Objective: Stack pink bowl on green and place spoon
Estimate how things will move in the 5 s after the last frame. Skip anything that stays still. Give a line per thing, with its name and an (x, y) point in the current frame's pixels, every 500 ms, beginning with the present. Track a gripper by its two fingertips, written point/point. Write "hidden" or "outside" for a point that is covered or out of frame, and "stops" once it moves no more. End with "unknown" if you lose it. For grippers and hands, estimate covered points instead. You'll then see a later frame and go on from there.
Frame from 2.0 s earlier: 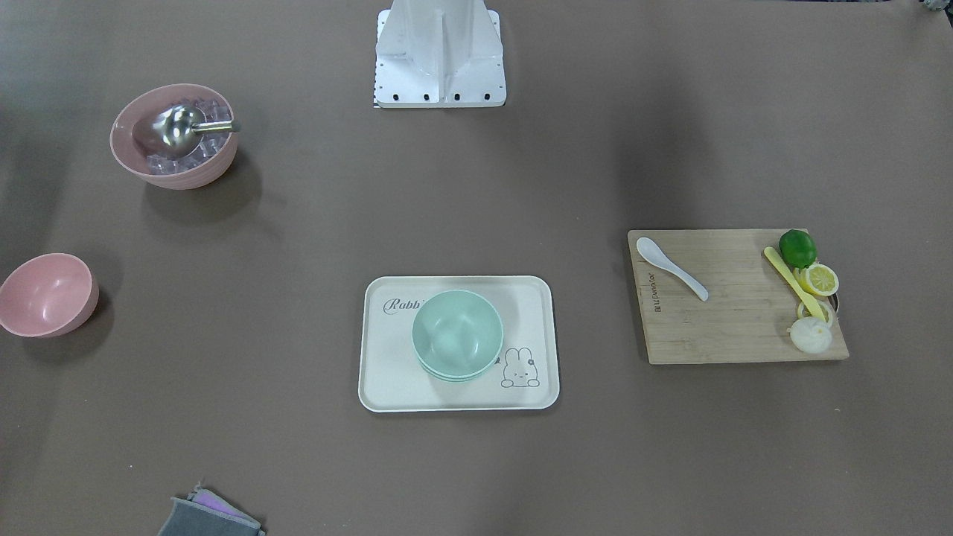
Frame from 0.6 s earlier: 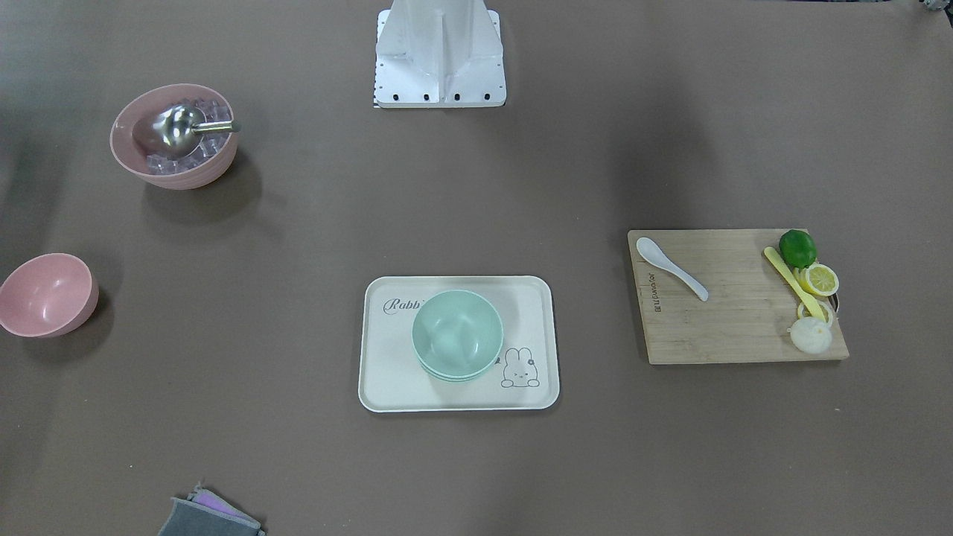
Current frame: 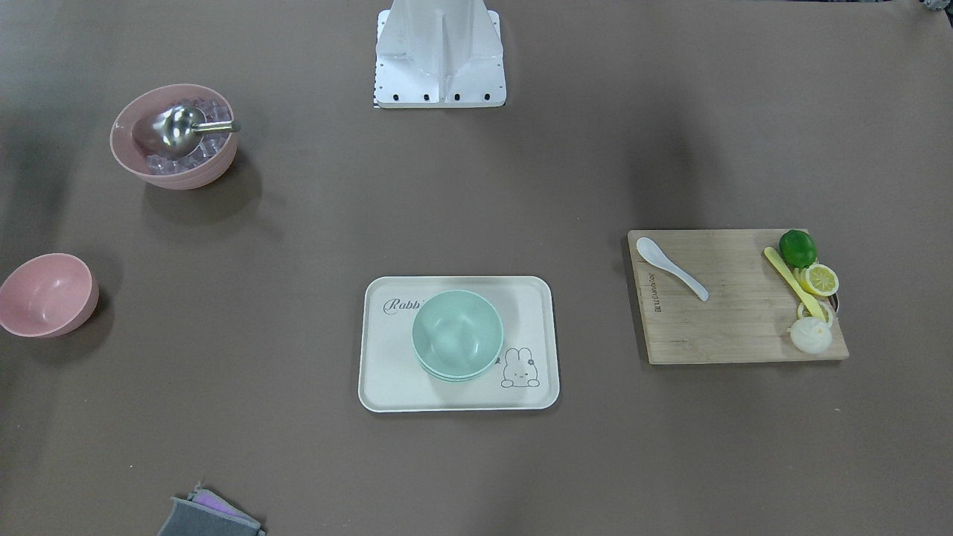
small pink bowl: (48, 295) (48, 295) (49, 295) (52, 297) (107, 304) (200, 315) (293, 326) (362, 326) (421, 322) (471, 320) (462, 328)
robot's right gripper: outside outside (17, 304)/outside (15, 312)/outside (6, 313)/(3, 313) (59, 334)/(57, 335) (227, 350)/(225, 351) (367, 321)/(364, 321) (422, 318)/(419, 318) (423, 329)/(420, 329) (417, 334)/(414, 334)

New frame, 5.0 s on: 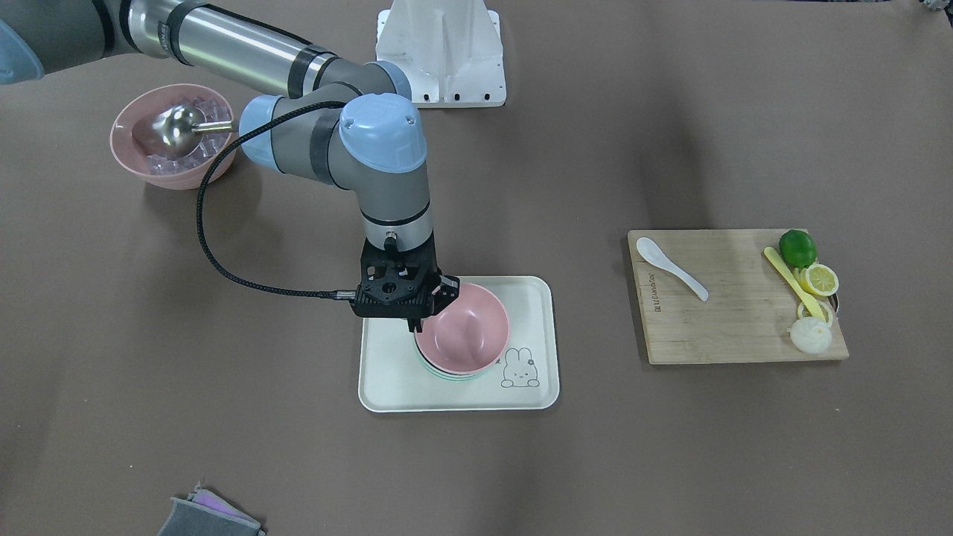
robot's left gripper: outside outside outside outside outside (925, 226)/(881, 235) (801, 257)/(760, 273) (736, 262)/(695, 285) (726, 270)/(688, 295) (709, 272)/(676, 295) (695, 285)/(688, 290)
robot's right gripper: (417, 334)/(414, 334) (418, 333)/(415, 333) (422, 333)/(413, 333) (435, 337)/(385, 337) (366, 346)/(298, 351) (194, 366)/(118, 378) outside outside outside stops

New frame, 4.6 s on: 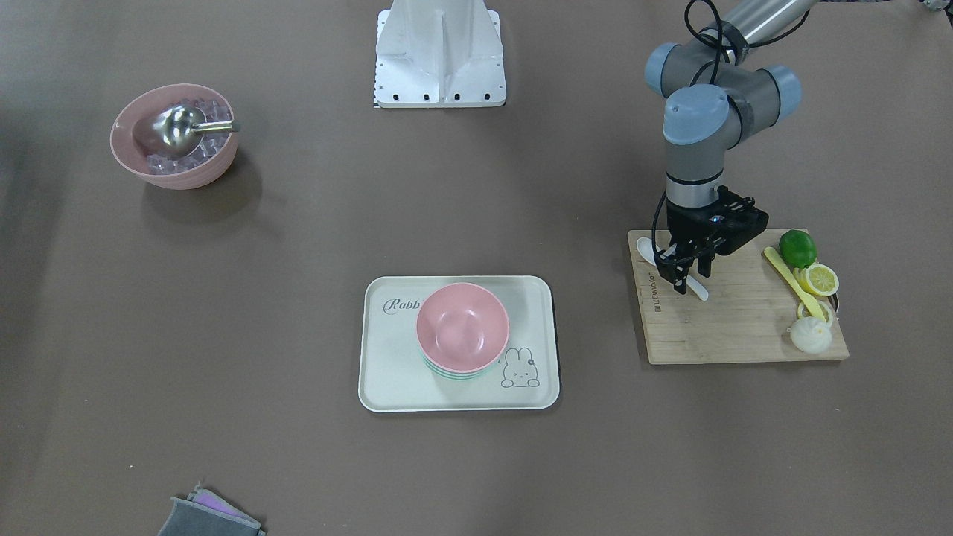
white spoon: (669, 266) (650, 264) (632, 261) (589, 276) (535, 298) (481, 320) (477, 333) (482, 344) stops
robot's left gripper: (707, 274)/(678, 294) (695, 285)/(688, 290) (667, 283)/(660, 287) (598, 301)/(591, 307) (534, 352)/(527, 359) (504, 348)/(497, 354) (496, 342)/(488, 348) (496, 338)/(483, 349) (512, 308)/(466, 338) (623, 243)/(562, 260) (840, 237)/(762, 238)

